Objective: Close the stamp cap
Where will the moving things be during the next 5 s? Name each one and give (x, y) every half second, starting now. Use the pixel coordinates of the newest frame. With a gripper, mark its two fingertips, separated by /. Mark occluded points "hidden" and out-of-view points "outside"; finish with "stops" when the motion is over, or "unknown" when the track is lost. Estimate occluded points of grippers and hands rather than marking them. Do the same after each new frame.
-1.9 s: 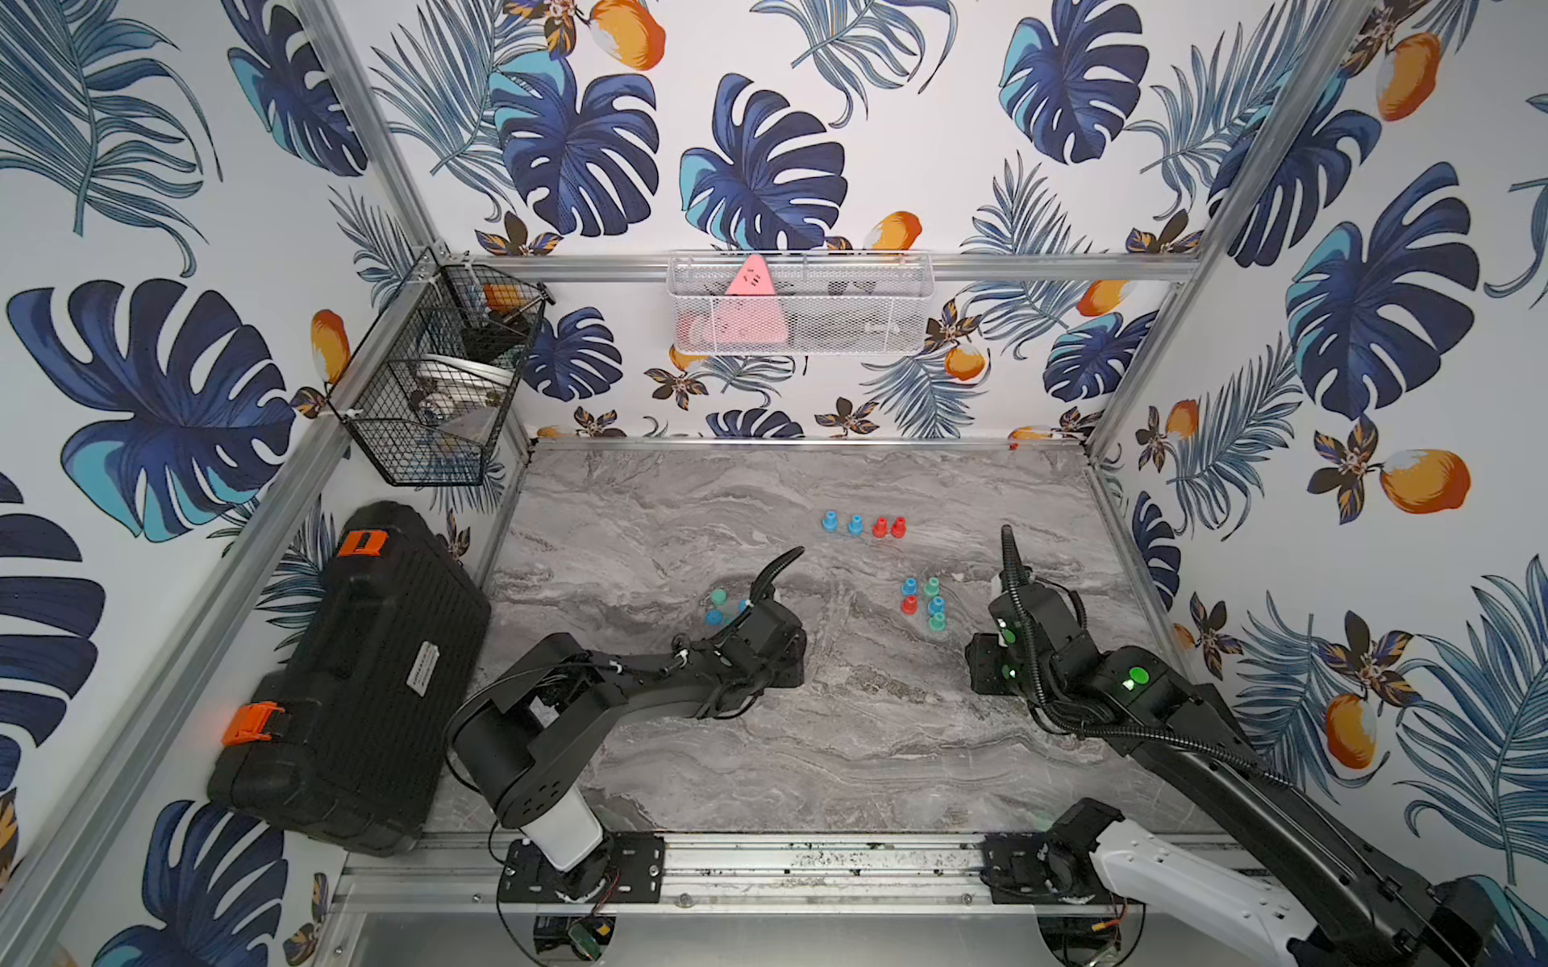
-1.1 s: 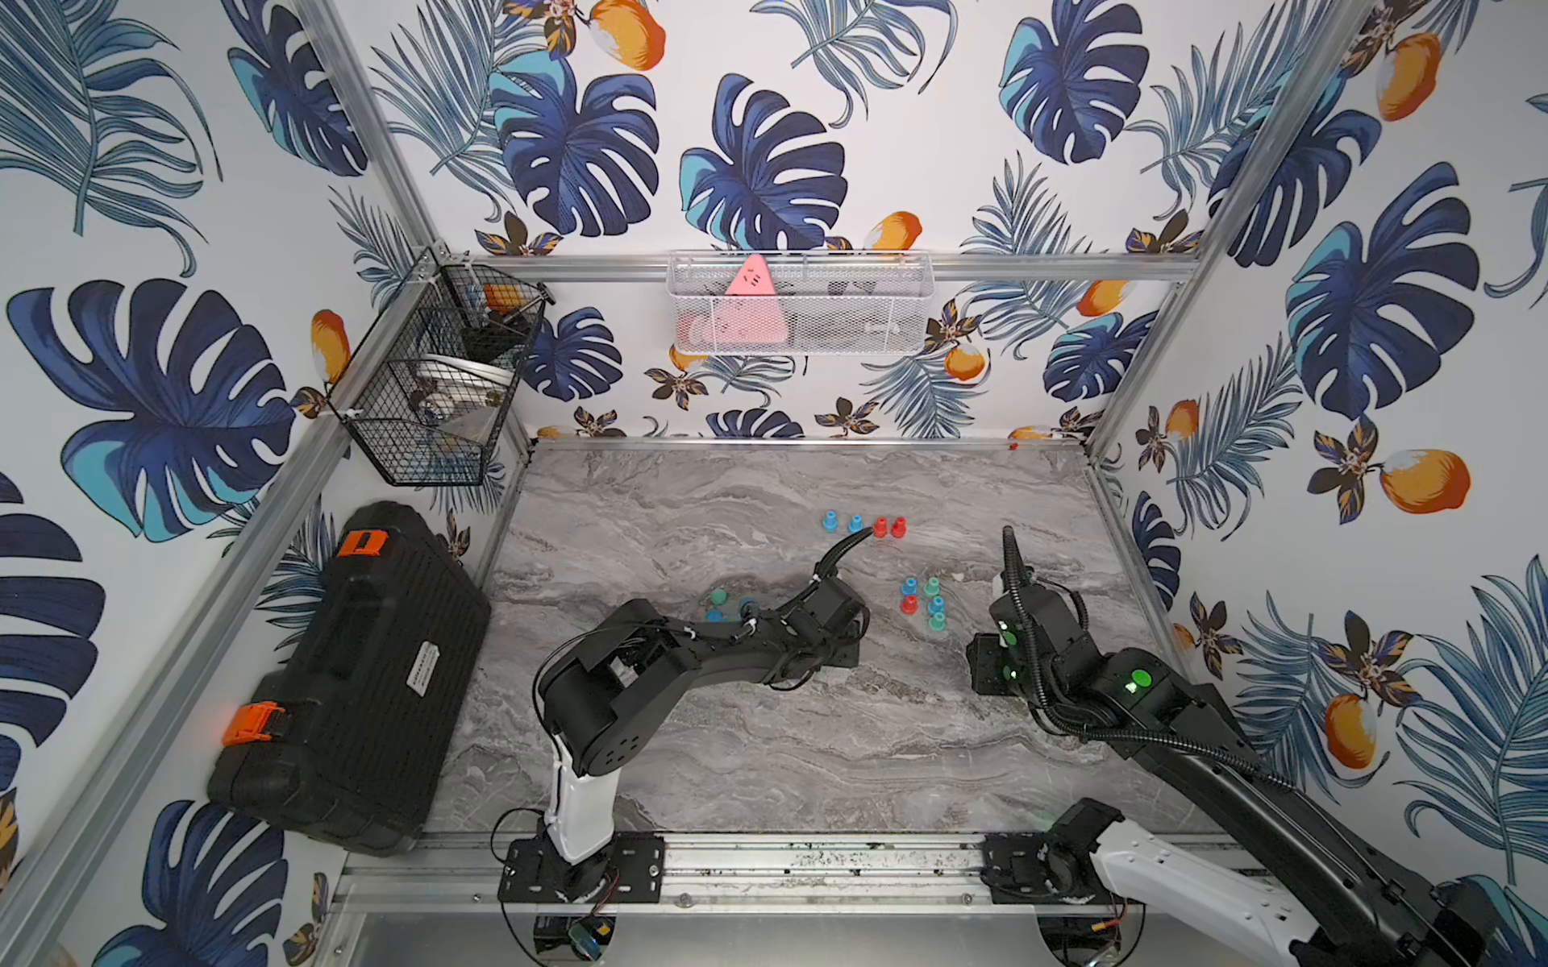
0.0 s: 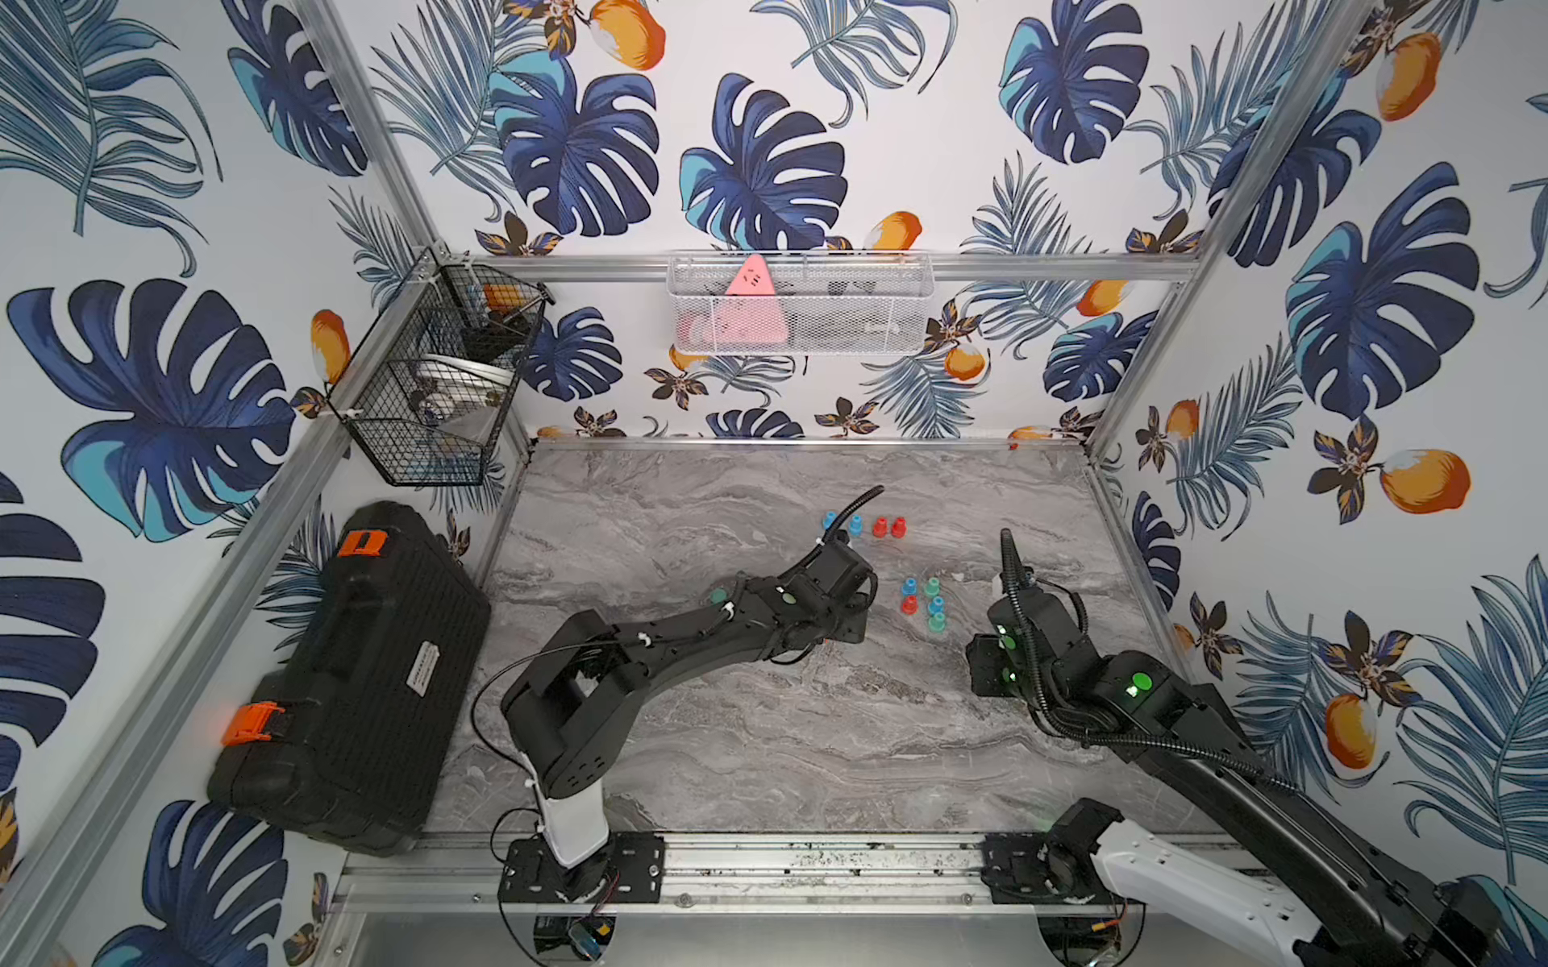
robot's left gripper: (826, 606)/(862, 613) (752, 603)/(792, 614) (663, 633)/(708, 645) (658, 652)/(700, 666) stops
robot's right gripper: (968, 651)/(994, 652) (967, 651)/(993, 652) (966, 651)/(993, 652) (958, 645)/(985, 646) (910, 597)/(935, 597) (905, 594)/(927, 596) (903, 596)/(921, 597) stops

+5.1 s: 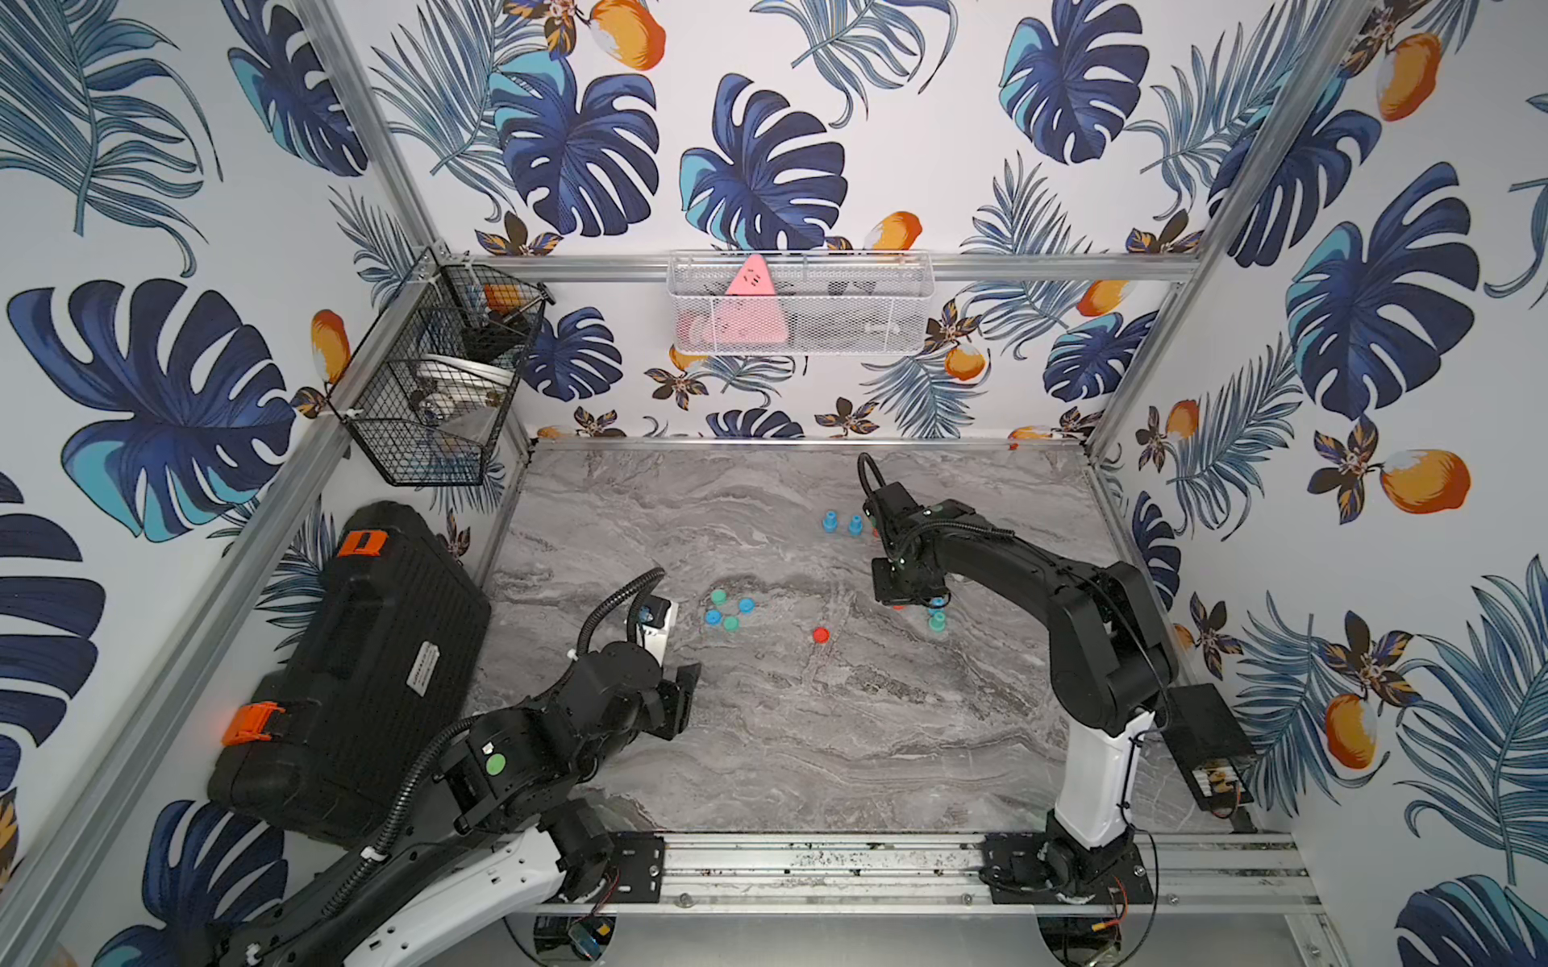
red stamp cap: (820, 636) (820, 636) (820, 636) (820, 636) (820, 636) (825, 632) (837, 623) (849, 615) (856, 609) hidden hidden
robot's right gripper: (894, 598)/(904, 598) (840, 599)/(850, 597) (819, 624)/(829, 621) (819, 630)/(828, 628) (815, 629)/(825, 627) (816, 631)/(826, 628) (824, 628)/(833, 626) (827, 623)/(837, 621) (867, 581)/(877, 580) (893, 547)/(903, 547) (921, 533)/(931, 534)

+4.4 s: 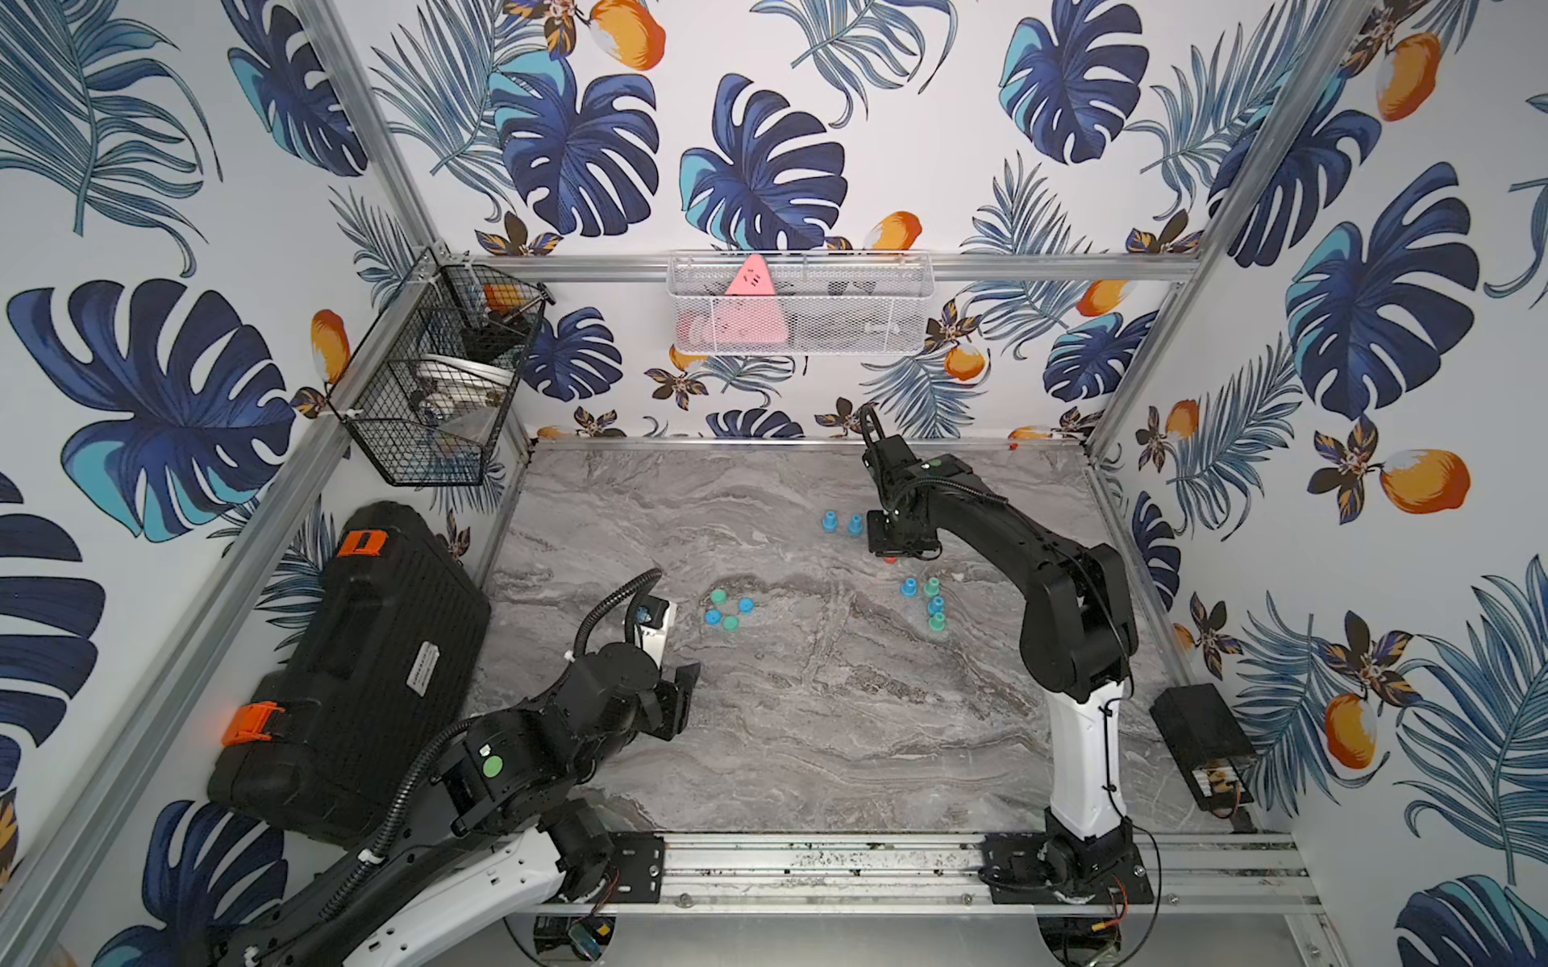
robot's right gripper: (886, 551)/(896, 551) (919, 533)/(929, 534) (926, 532)/(935, 533) (922, 529)/(931, 531) (916, 518)/(925, 520) (914, 520)/(923, 522) (910, 518)/(923, 520) (920, 524)/(934, 527) (941, 580)/(959, 583) (961, 650)/(980, 652) (956, 658)/(976, 660)

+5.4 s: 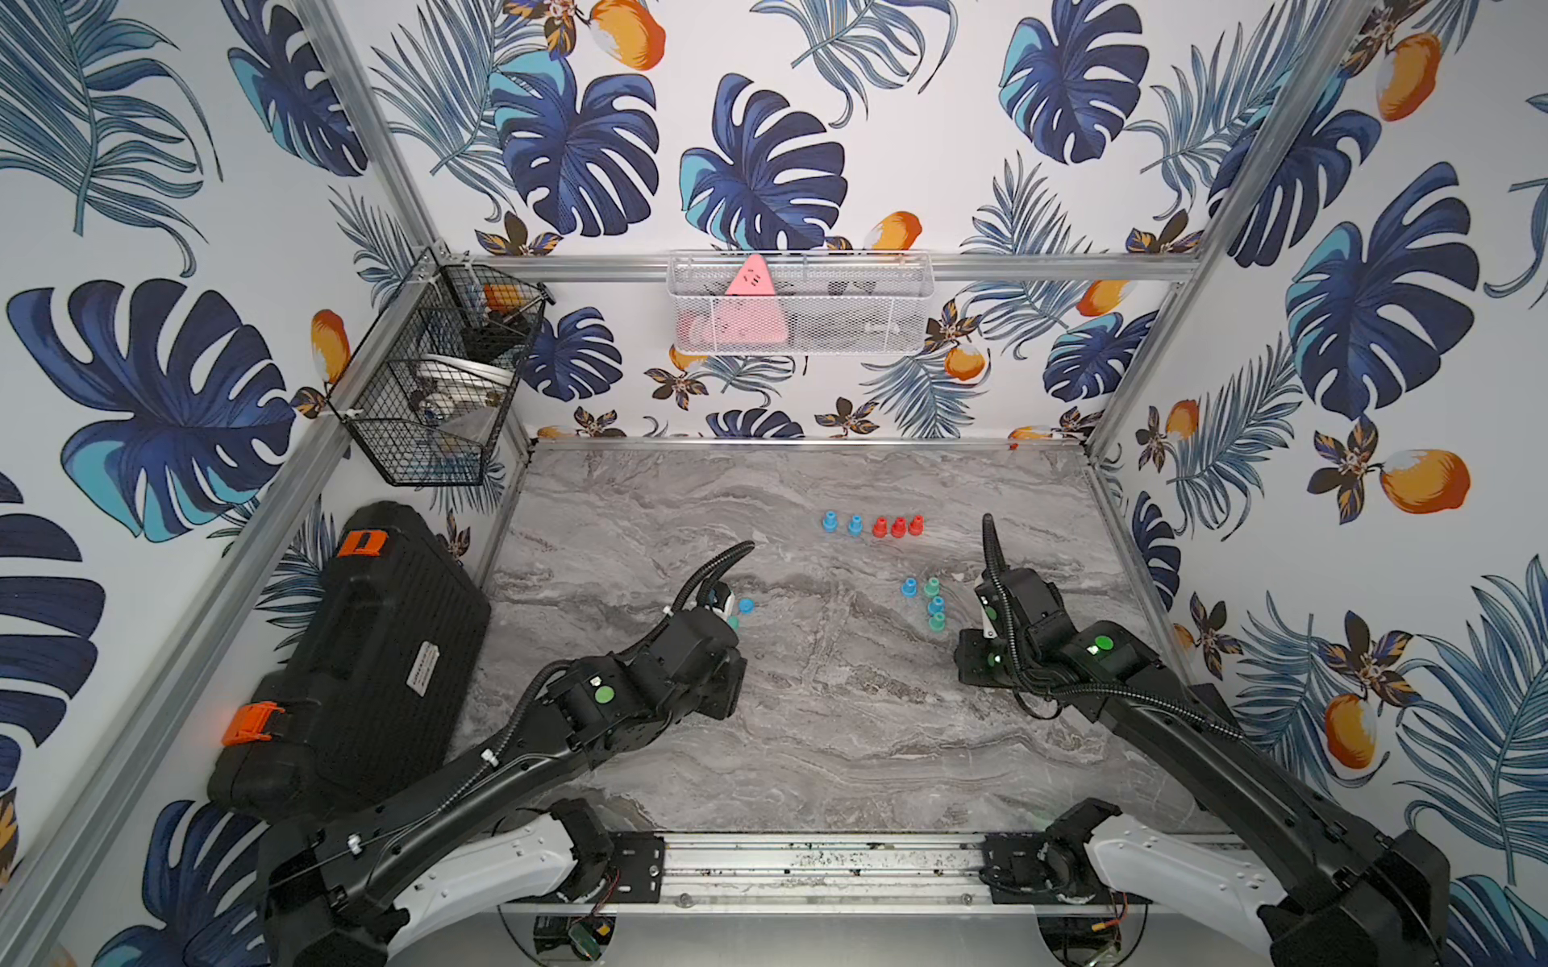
robot's left gripper: (700, 654)/(741, 668) (719, 638)/(757, 640) (729, 625)/(764, 623) (730, 624)/(764, 621) (733, 620)/(766, 616) (730, 621)/(763, 617) (737, 624)/(769, 622) (768, 635)/(801, 637) (804, 635)/(836, 640) (818, 628)/(850, 633) (818, 632)/(852, 638)

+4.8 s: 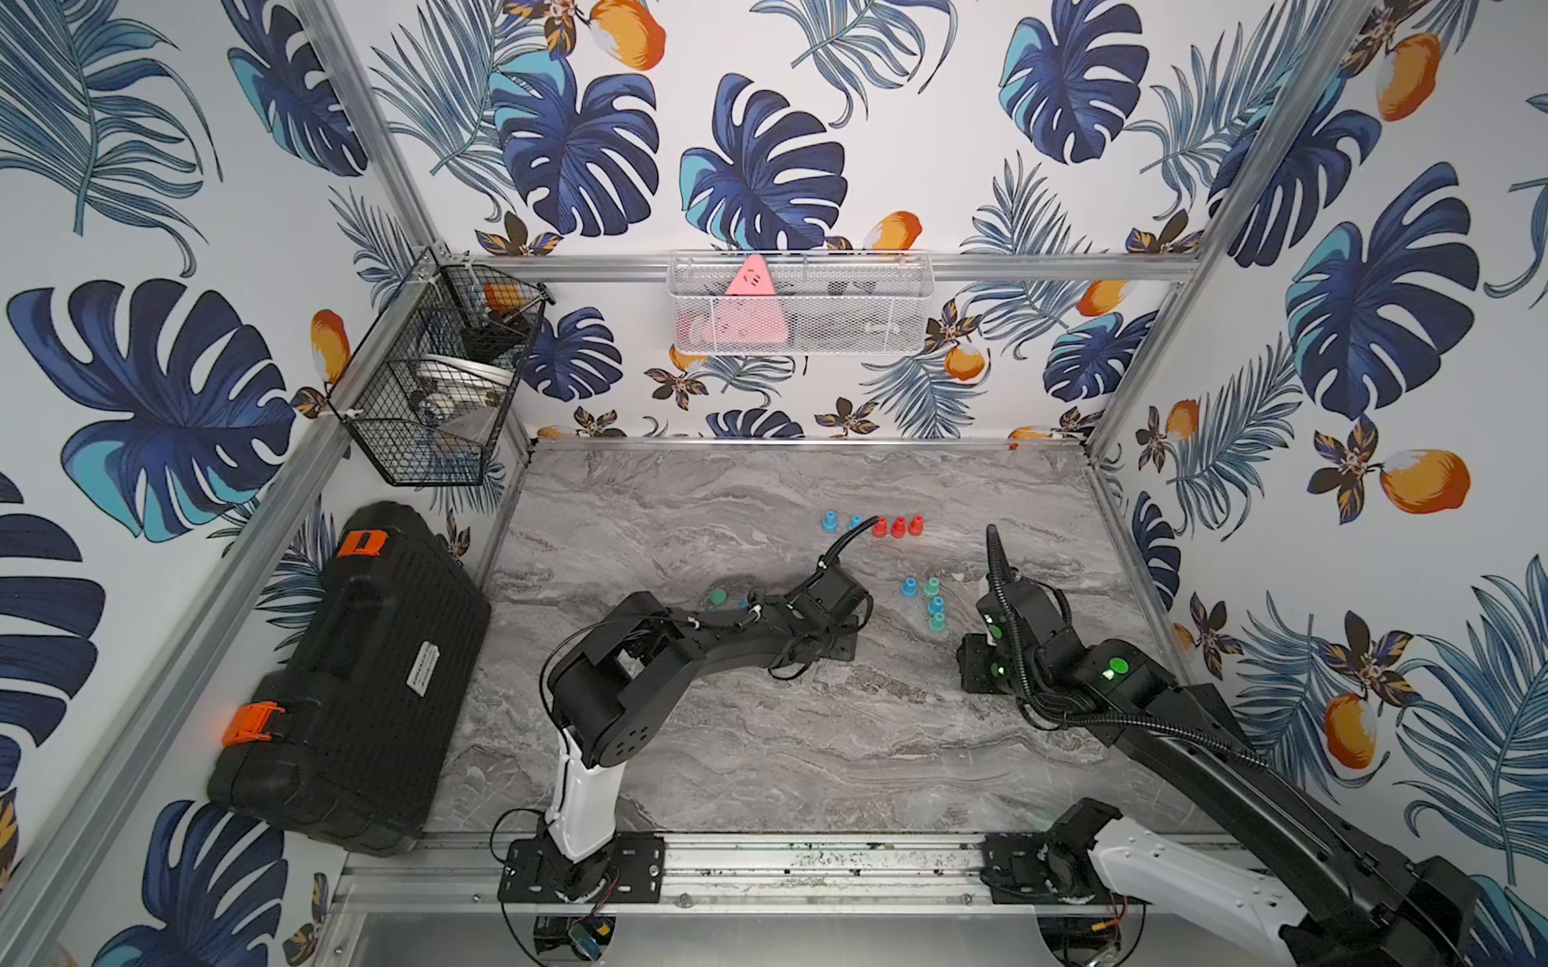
robot's left gripper: (818, 631)/(851, 636) (825, 619)/(859, 624) (768, 610)/(807, 620) (677, 625)/(723, 639) (652, 648)/(696, 661) stops
robot's right gripper: (958, 655)/(980, 656) (960, 653)/(982, 655) (960, 653)/(983, 655) (959, 654)/(983, 656) (955, 644)/(976, 646) (940, 615)/(959, 618) (929, 611)/(947, 614) (930, 615)/(947, 617) (933, 618)/(947, 620) (939, 618)/(949, 619) (902, 609)/(912, 609)

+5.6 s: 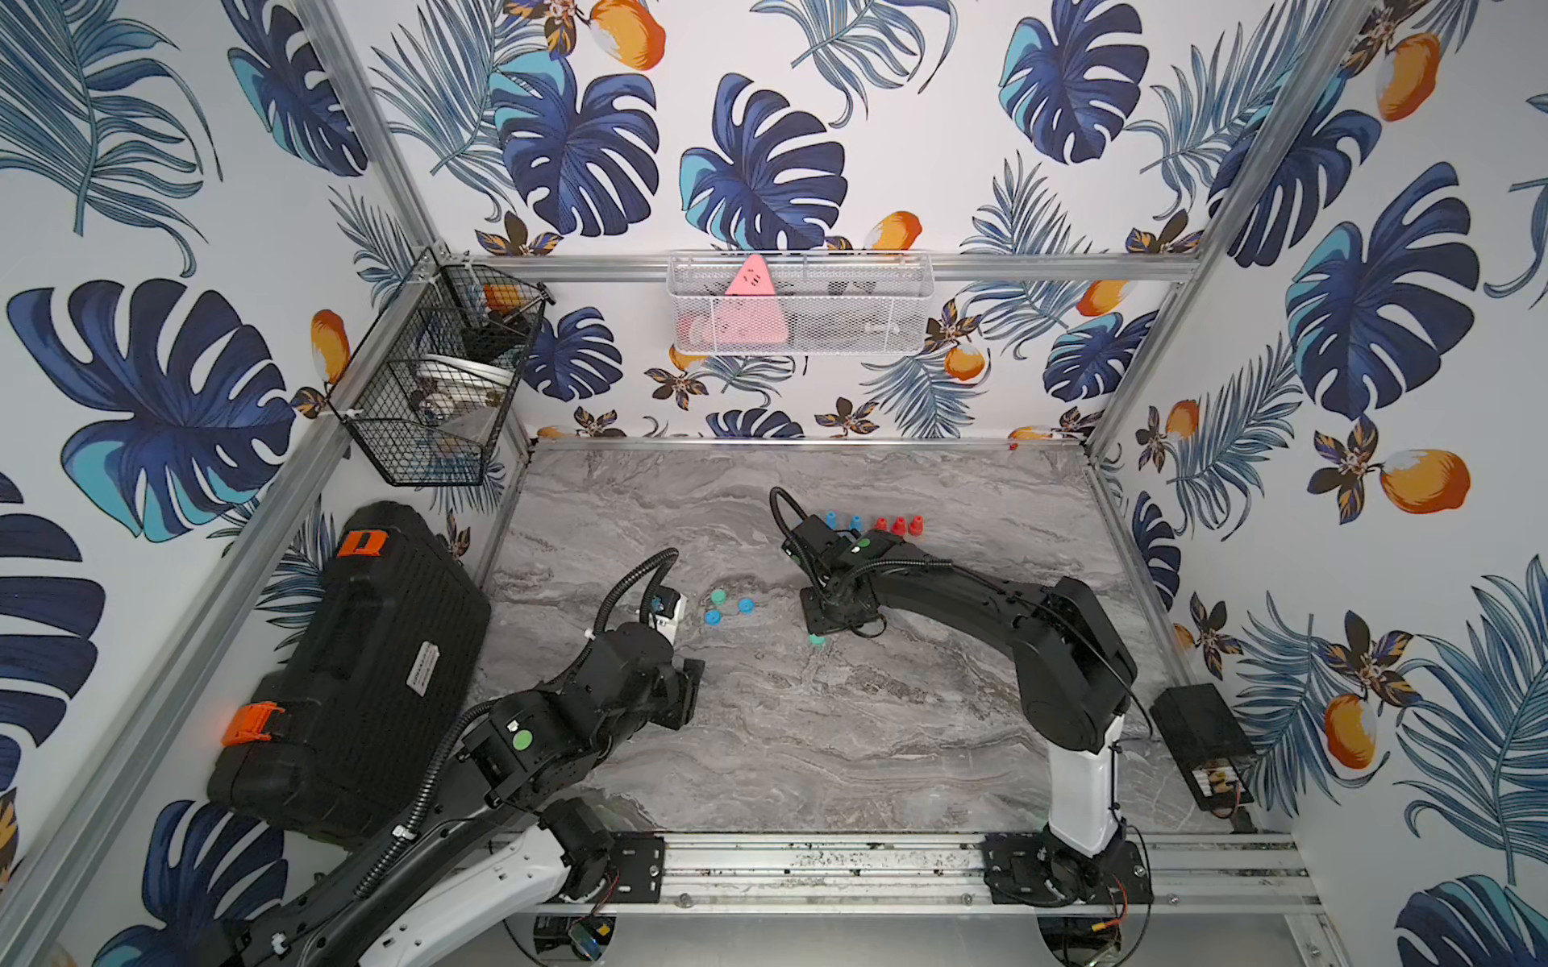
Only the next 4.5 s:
green stamp cap: (817, 638) hidden hidden hidden hidden hidden hidden hidden hidden (938, 525)
robot's right gripper: (824, 621)/(835, 620) (816, 629)/(825, 627) (813, 630)/(823, 628) (812, 633)/(822, 630) (814, 630)/(824, 628) (852, 566)/(862, 566) (915, 516)/(925, 517) (940, 521)/(949, 523) stops

